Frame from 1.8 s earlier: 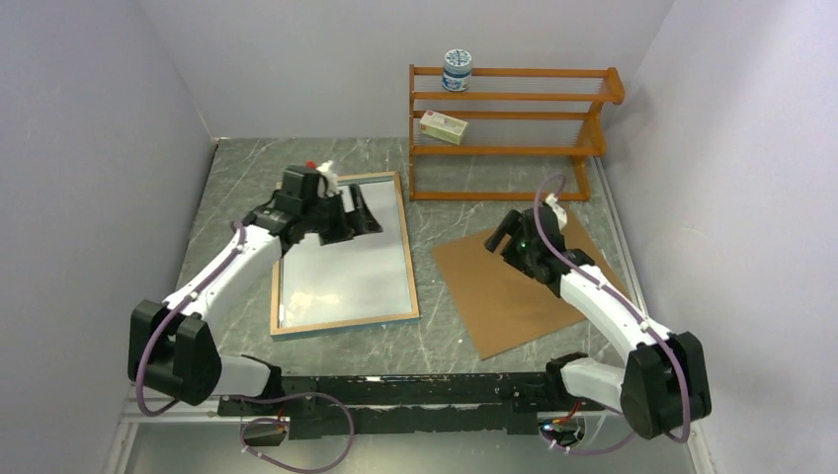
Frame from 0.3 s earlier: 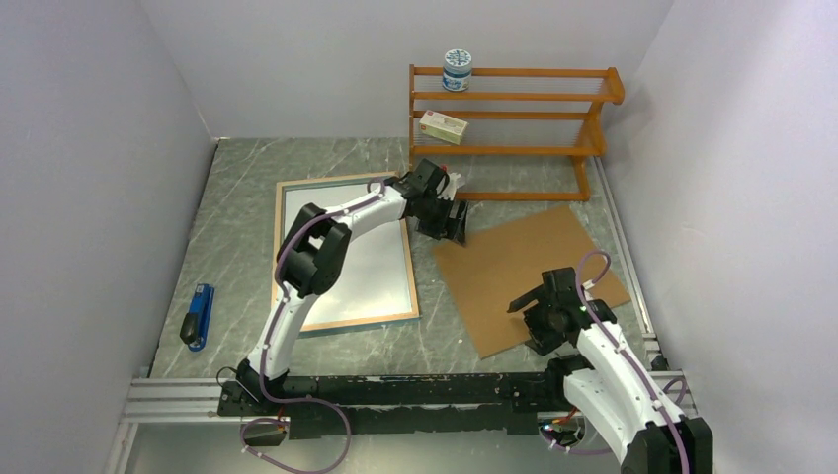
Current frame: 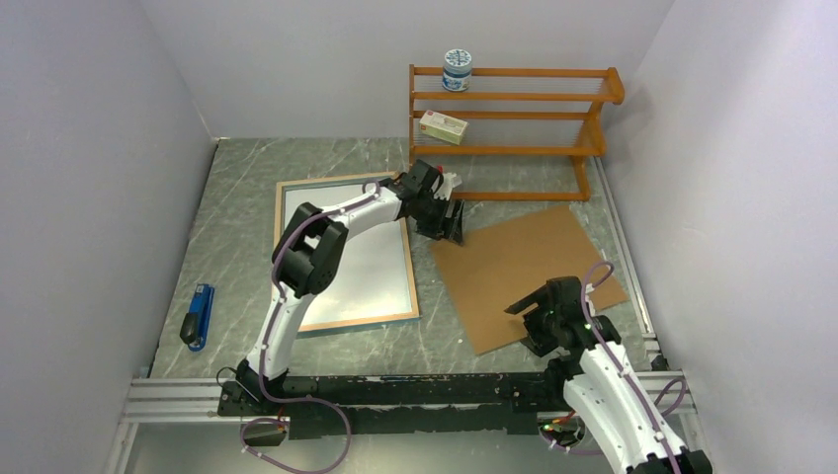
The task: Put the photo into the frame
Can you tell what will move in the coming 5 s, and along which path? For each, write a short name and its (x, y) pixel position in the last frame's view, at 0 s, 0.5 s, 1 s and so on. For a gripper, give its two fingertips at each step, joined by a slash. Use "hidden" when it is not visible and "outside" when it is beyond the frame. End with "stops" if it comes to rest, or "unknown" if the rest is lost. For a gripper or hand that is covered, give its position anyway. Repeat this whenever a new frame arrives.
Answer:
brown backing board: (525, 274) (520, 268) (498, 271) (487, 268) (482, 267) (482, 266) (482, 265) (483, 264) (482, 262) (477, 259) (472, 256)
robot's left gripper: (442, 240)/(464, 245) (440, 232)/(462, 236) (415, 244)/(440, 249) (396, 252)/(426, 259) (372, 256)/(405, 254) (370, 273)/(398, 263) (382, 268)/(404, 255) (392, 266)/(408, 253) (401, 259)/(405, 255) (401, 244)/(401, 244) (402, 213)/(402, 213)
robot's right gripper: (508, 311)/(523, 339) (506, 311)/(521, 338) (498, 311)/(511, 335) (491, 307)/(504, 332) (489, 305)/(501, 329) (488, 303)/(499, 326) (487, 303)/(498, 326) (487, 303)/(498, 326) (486, 302)/(497, 325) (493, 298)/(508, 325) (524, 270)/(549, 299)

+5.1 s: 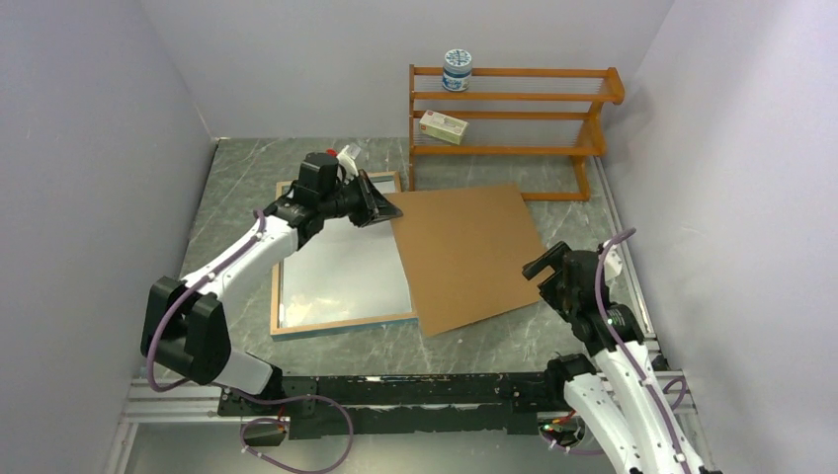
brown backing board: (471, 255) (462, 269) (450, 270) (433, 261) (427, 266) (429, 263) (423, 257) (418, 245) (419, 223) (421, 206) (420, 189)
robot's left gripper: (400, 213)/(401, 213) (392, 219)/(393, 219) (386, 217)/(386, 217) (374, 208)/(374, 209) (369, 220)/(369, 220) (366, 211)/(369, 217) (345, 174)/(375, 190) (279, 149)/(317, 158) (256, 175)/(289, 159) (266, 188)/(299, 167) (282, 202)/(316, 184)
robot's right gripper: (527, 267)/(553, 294) (496, 243)/(526, 253) (463, 212)/(487, 194) (445, 216)/(460, 188) (439, 233)/(442, 216) (442, 239)/(442, 238) (440, 236)/(440, 236) (444, 229)/(444, 229) (461, 214)/(461, 214) (467, 205)/(467, 205) (478, 195)/(478, 194)

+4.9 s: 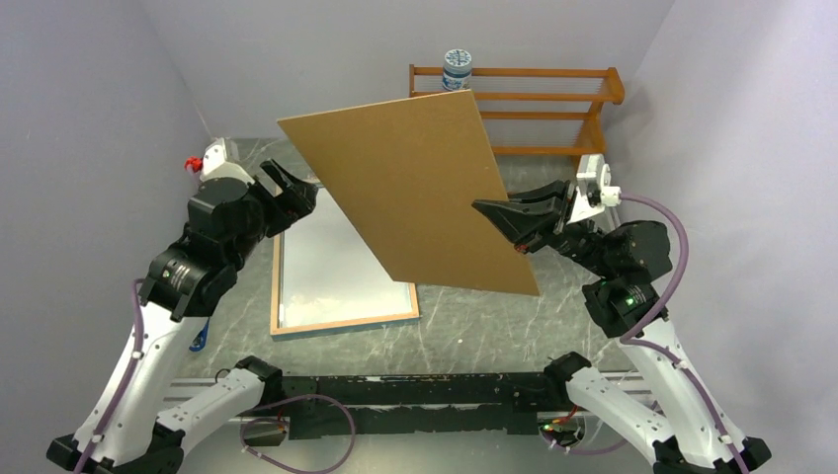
brown backing board: (419, 194) (426, 167) (441, 152) (439, 160) (435, 166) (427, 169) (419, 172) (372, 197) (313, 229) (287, 202) (281, 175)
robot's left gripper: (281, 205)/(314, 185) (317, 197)/(350, 187) (314, 231)/(348, 218) (314, 225)/(348, 215) (334, 188)/(351, 179) (345, 176)/(349, 175) (342, 182)/(342, 182) (324, 189)/(324, 189) (285, 202)/(285, 202) (260, 191)/(261, 191) (268, 156)/(268, 157)
robot's right gripper: (476, 197)/(476, 197) (483, 177)/(483, 176) (494, 158)/(494, 158) (485, 160)/(486, 160) (490, 163)/(490, 163) (485, 166)/(485, 166) (482, 168)/(482, 168) (474, 171)/(488, 178) (475, 161)/(494, 176) (387, 171)/(411, 184) (342, 144)/(362, 165)

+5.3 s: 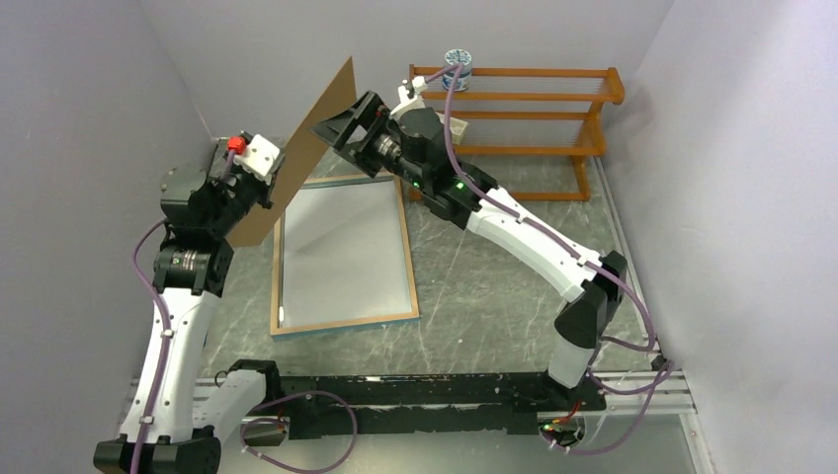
brown backing board: (291, 160) (298, 157) (301, 162) (298, 167) (304, 161) (330, 156) (348, 175) (346, 218) (348, 234) (350, 228) (351, 223)
robot's left gripper: (281, 155)/(282, 155) (288, 156)/(289, 156) (292, 162)/(293, 162) (290, 171)/(295, 176) (282, 170)/(311, 194) (275, 161)/(304, 165) (261, 175)/(291, 167) (234, 195)/(270, 177) (257, 221)/(280, 203) (292, 223)/(298, 210) (300, 212)/(300, 212)
robot's right gripper: (313, 126)/(338, 146) (301, 117)/(331, 138) (298, 141)/(322, 157) (304, 155)/(304, 155) (325, 171)/(326, 171) (365, 155)/(366, 155) (402, 186)/(402, 186) (401, 213)/(401, 213) (405, 221)/(405, 222) (411, 214)/(411, 214) (416, 206)/(416, 206)

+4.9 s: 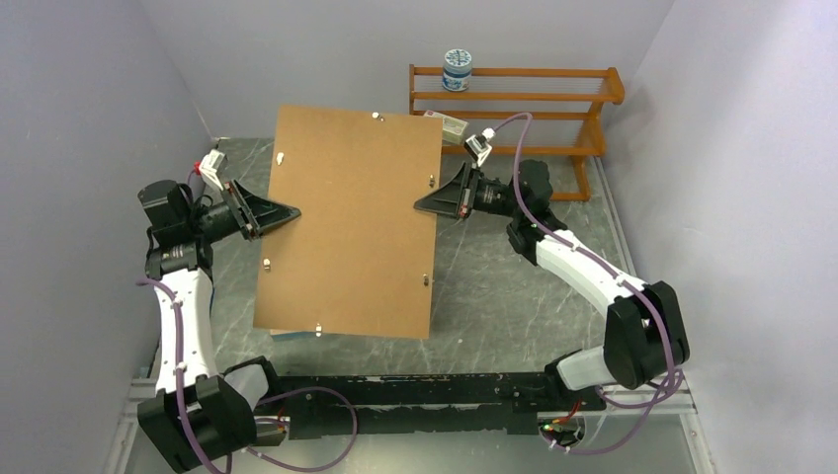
brown backing board: (351, 223) (348, 219) (337, 206) (328, 203) (324, 195) (326, 190) (324, 189) (327, 191) (332, 195) (337, 199) (340, 205)
robot's left gripper: (298, 213)/(299, 211) (300, 205)/(300, 205) (289, 192)/(289, 192) (279, 189)/(279, 189) (279, 182)/(279, 182) (280, 179)/(280, 178) (278, 178)/(278, 177) (281, 179)/(281, 179) (281, 179)/(281, 179) (285, 186)/(285, 186) (288, 198)/(288, 198)
robot's right gripper: (414, 204)/(414, 204) (426, 196)/(432, 201) (448, 189)/(462, 191) (397, 226)/(407, 220) (339, 292)/(340, 284) (310, 303)/(315, 296) (338, 282)/(345, 277) (388, 248)/(403, 240) (435, 222)/(455, 221) (428, 224)/(447, 224) (422, 226)/(440, 223)

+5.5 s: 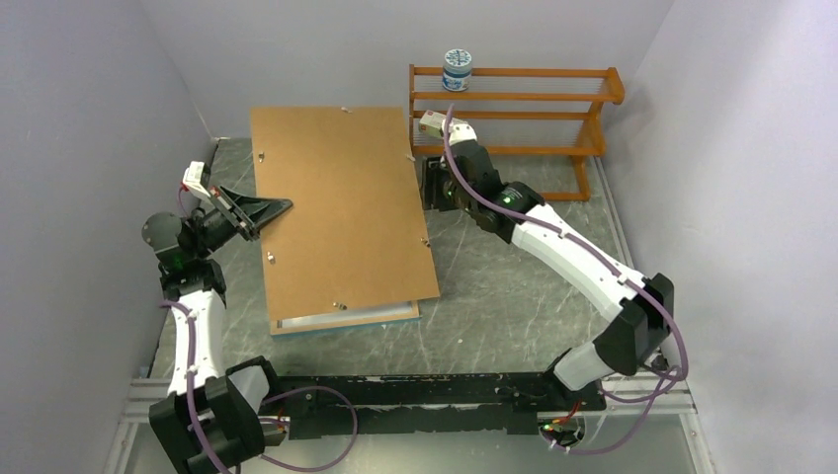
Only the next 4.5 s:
brown backing board: (342, 211) (346, 221) (348, 223) (355, 228) (355, 227) (356, 228) (354, 225) (347, 239) (352, 255) (354, 259)
robot's left gripper: (290, 202)/(290, 201) (295, 214)/(295, 214) (297, 218)/(297, 218) (299, 220)/(299, 220) (299, 219)/(299, 218) (299, 220)/(299, 219) (299, 221)/(298, 220) (291, 233)/(296, 214) (261, 257)/(279, 233) (262, 264)/(275, 239)
robot's right gripper: (419, 194)/(439, 191) (414, 166)/(435, 162) (414, 152)/(449, 150) (442, 164)/(476, 170) (441, 187)/(461, 198) (413, 207)/(420, 216) (408, 216)/(408, 216) (401, 225)/(401, 225) (396, 239)/(397, 239) (391, 241)/(391, 241)

